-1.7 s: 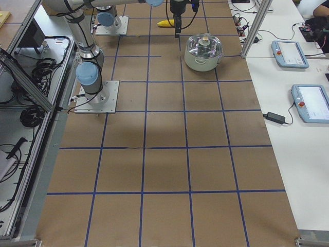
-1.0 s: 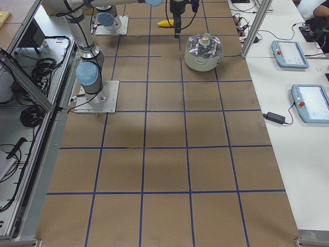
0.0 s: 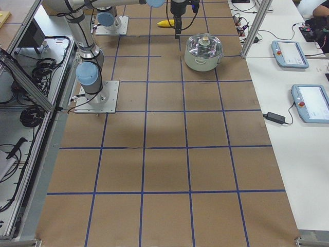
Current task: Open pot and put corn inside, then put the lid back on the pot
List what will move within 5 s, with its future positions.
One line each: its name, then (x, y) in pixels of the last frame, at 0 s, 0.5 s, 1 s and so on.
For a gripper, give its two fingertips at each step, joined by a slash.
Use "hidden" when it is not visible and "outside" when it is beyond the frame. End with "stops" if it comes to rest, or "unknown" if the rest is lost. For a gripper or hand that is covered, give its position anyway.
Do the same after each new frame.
glass pot lid: (204, 45) (204, 45) (204, 45) (204, 45) (204, 45) (204, 45) (204, 45) (204, 44) (200, 40) (197, 36) (190, 39)
robot's left gripper: outside outside outside outside outside outside outside outside outside outside (173, 2)/(174, 8)
robot's right gripper: (176, 28)/(177, 38) (186, 29)/(189, 39) (200, 24)/(204, 33) (204, 28)/(208, 37) (204, 32)/(209, 41) (205, 34)/(209, 42) (205, 37)/(208, 43) (206, 37)/(209, 41) (206, 26)/(209, 31) (204, 29)/(207, 35) (180, 29)/(182, 35)

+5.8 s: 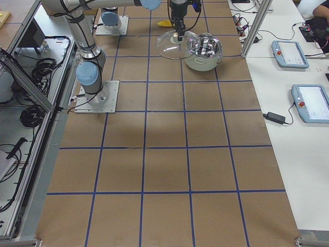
glass pot lid: (178, 45) (178, 43) (178, 42) (178, 43) (178, 43) (178, 43) (179, 43) (181, 43) (183, 42) (187, 42) (197, 44)
yellow corn cob: (169, 23) (169, 22) (173, 21) (186, 18) (198, 23) (204, 34) (205, 41) (205, 44) (205, 48) stops
robot's left gripper: (172, 18)/(172, 25) (172, 21)/(172, 26) (175, 21)/(175, 23) (190, 17)/(190, 19) (203, 23)/(203, 24) (208, 35)/(208, 37) (209, 38)/(209, 43) (207, 23)/(208, 30) (198, 0)/(199, 7) outside outside
robot's right gripper: (178, 33)/(180, 39) (178, 30)/(180, 35) (179, 34)/(182, 39) (180, 34)/(182, 40) (180, 34)/(182, 39) (180, 34)/(182, 40) (179, 34)/(182, 40) (180, 34)/(182, 39) (184, 33)/(186, 38) (196, 31)/(198, 35) (205, 35)/(207, 39)

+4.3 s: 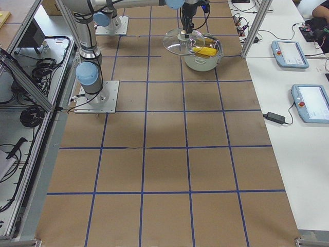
glass pot lid: (184, 42) (194, 43) (203, 44) stops
robot's right gripper: (192, 31)/(193, 35) (202, 34)/(204, 38) (208, 36)/(210, 41) (209, 37)/(211, 41) (207, 37)/(209, 41) (206, 37)/(208, 41) (206, 37)/(208, 41) (205, 37)/(207, 41) (205, 37)/(207, 42) (205, 37)/(207, 42) (209, 33)/(212, 41)

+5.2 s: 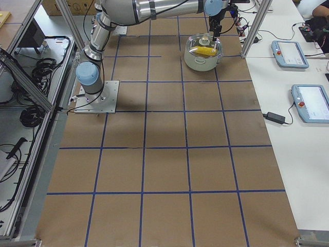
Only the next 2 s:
robot's right gripper: (211, 31)/(214, 40) (192, 26)/(195, 36) (178, 23)/(179, 34) (179, 27)/(181, 37) (180, 28)/(182, 38)

